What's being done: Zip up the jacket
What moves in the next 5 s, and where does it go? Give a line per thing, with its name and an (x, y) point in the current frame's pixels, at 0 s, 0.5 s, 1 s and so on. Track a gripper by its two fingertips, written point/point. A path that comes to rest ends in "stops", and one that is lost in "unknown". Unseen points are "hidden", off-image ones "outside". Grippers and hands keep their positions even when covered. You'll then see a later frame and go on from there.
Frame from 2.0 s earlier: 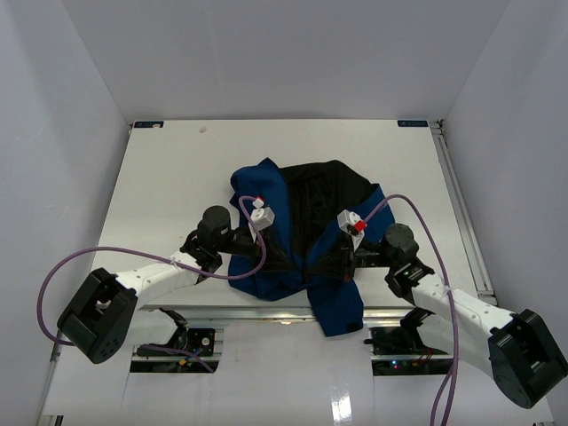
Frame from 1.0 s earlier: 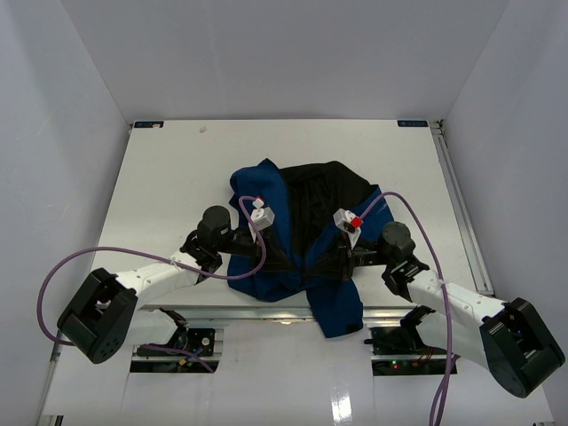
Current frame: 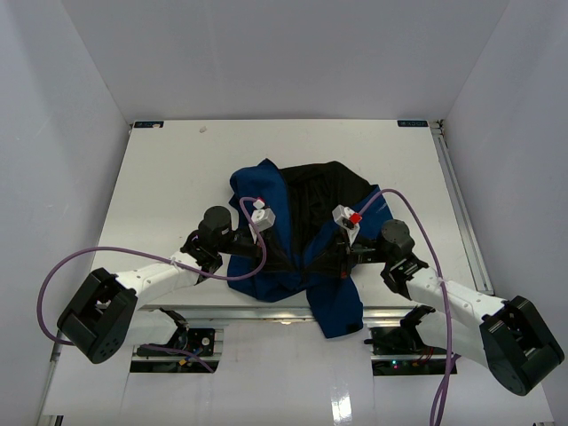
robot's left gripper: (296, 268)/(296, 268) (296, 268)/(296, 268) (297, 266)/(297, 266) (298, 263)/(298, 263) (299, 263)/(299, 263) (299, 261)/(299, 261) (297, 251)/(299, 265) (293, 247)/(297, 260) (280, 242)/(286, 252) (284, 252)/(286, 260) (287, 256)/(290, 265)
robot's right gripper: (303, 267)/(303, 267) (302, 265)/(302, 265) (302, 261)/(302, 261) (303, 258)/(303, 258) (302, 257)/(302, 257) (301, 254)/(301, 254) (302, 251)/(302, 251) (301, 255)/(301, 255) stops

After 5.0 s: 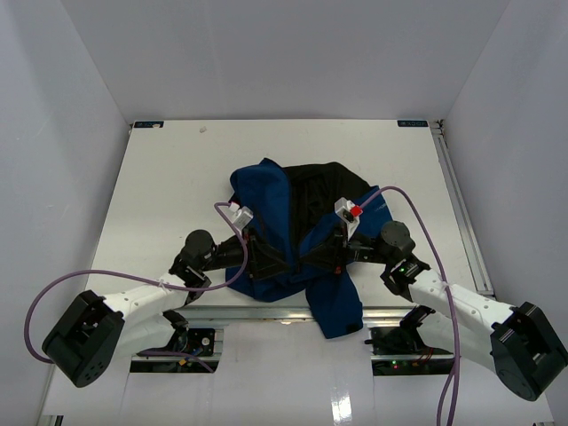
robot's left gripper: (288, 257)/(290, 266) (292, 263)/(293, 263) (292, 260)/(292, 260) (292, 258)/(292, 258) (292, 258)/(292, 258) (294, 264)/(294, 264) (295, 265)/(295, 265) stops
robot's right gripper: (298, 257)/(298, 257) (296, 260)/(296, 260) (292, 251)/(292, 251) (292, 246)/(292, 246) (290, 244)/(290, 244) (294, 248)/(297, 241) (308, 234)/(321, 220) (298, 267)/(307, 247) (294, 293)/(300, 273) (293, 287)/(299, 270) (295, 275)/(298, 269)

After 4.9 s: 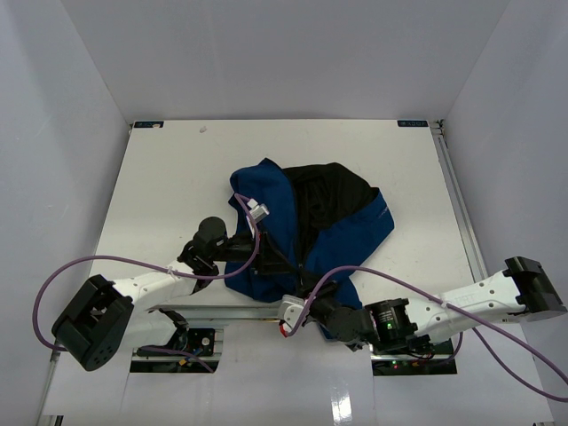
blue jacket with black lining: (305, 237) (305, 237) (305, 237) (305, 237) (305, 237) (305, 237) (304, 236) (299, 235) (298, 218) (298, 190) (299, 177)
robot's left gripper: (296, 269)/(296, 269) (296, 269)/(296, 269) (295, 266)/(295, 266) (296, 262)/(296, 262) (297, 266)/(297, 266) (298, 265)/(298, 265) (298, 266)/(298, 266) (293, 265)/(293, 265) (284, 261)/(284, 261) (275, 243)/(275, 243) (272, 248)/(272, 248)
robot's right gripper: (295, 278)/(298, 270) (297, 271)/(297, 270) (295, 258)/(295, 258) (299, 252)/(299, 252) (298, 252)/(298, 252) (301, 247)/(301, 247) (296, 230)/(296, 230) (310, 181)/(310, 181) (317, 143)/(317, 143) (300, 102)/(300, 102) (312, 81)/(312, 81)

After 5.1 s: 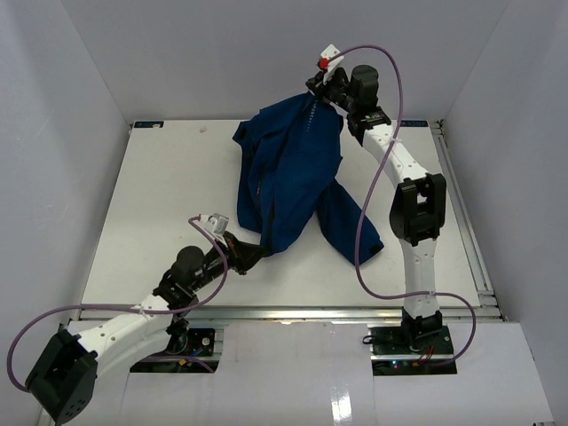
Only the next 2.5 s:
blue jacket with black lining: (299, 176) (300, 192) (302, 205) (303, 207) stops
robot's left gripper: (268, 250)/(268, 250) (256, 268)/(256, 268) (247, 270)/(262, 270) (244, 231)/(262, 229) (247, 204)/(268, 203) (262, 204)/(284, 209)
robot's right gripper: (311, 79)/(311, 79) (400, 30)/(400, 30) (326, 124)/(326, 124) (316, 212)/(318, 212) (317, 211)/(326, 208) (312, 189)/(336, 183)

